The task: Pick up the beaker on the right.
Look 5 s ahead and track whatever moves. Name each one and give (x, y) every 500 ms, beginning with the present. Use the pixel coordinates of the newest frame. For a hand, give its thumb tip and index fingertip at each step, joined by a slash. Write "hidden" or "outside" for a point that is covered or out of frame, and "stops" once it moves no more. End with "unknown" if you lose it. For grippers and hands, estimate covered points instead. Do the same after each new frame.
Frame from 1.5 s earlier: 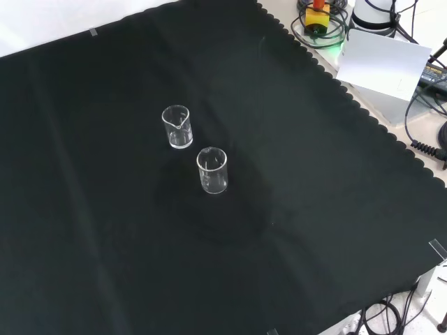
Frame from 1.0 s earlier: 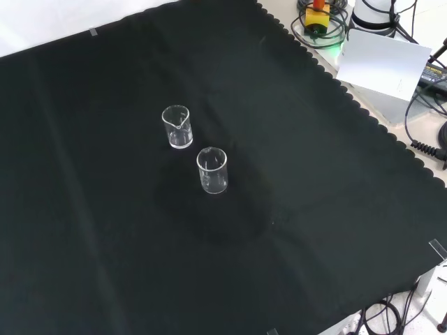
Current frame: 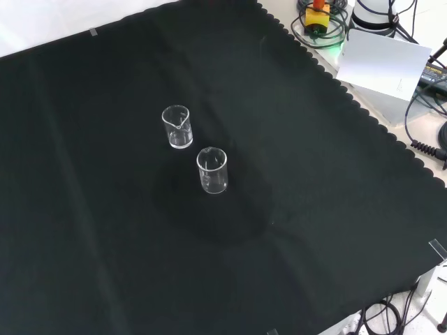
five-fingered robot hand: outside outside outside (195, 49)/(150, 44) (191, 66)/(146, 64) (193, 86)/(147, 88) (195, 97)/(149, 100) (192, 102)/(148, 107) (193, 108)/(149, 114) (196, 112)/(152, 121) (198, 115)/(152, 126)

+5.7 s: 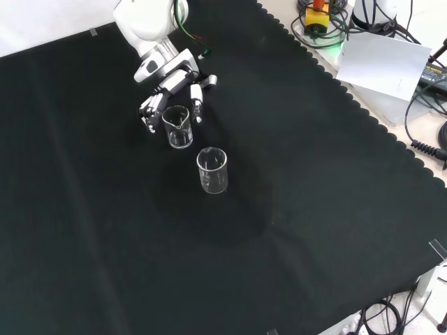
clear glass beaker: (177, 127) (177, 127) (177, 127) (178, 128) (181, 130) (178, 129) (177, 131) (177, 133) (177, 135) stops
five-fingered robot hand: (199, 121)/(153, 132) (197, 118)/(151, 128) (198, 120)/(152, 129) (199, 123)/(152, 132) (201, 128)/(153, 136) (198, 127)/(153, 135) (197, 129)/(153, 137) (197, 132)/(153, 140) (197, 134)/(154, 144) (198, 137)/(157, 147) (199, 136)/(160, 146)

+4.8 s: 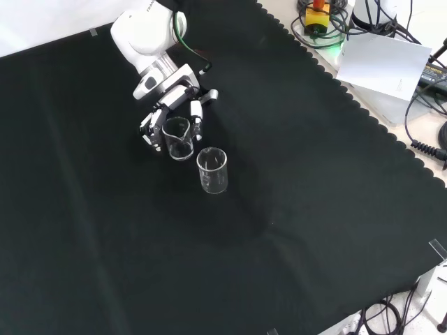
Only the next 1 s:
clear glass beaker: (178, 139) (180, 133) (170, 117)
five-fingered robot hand: (199, 138)/(159, 149) (200, 132)/(163, 142) (191, 117)/(152, 124)

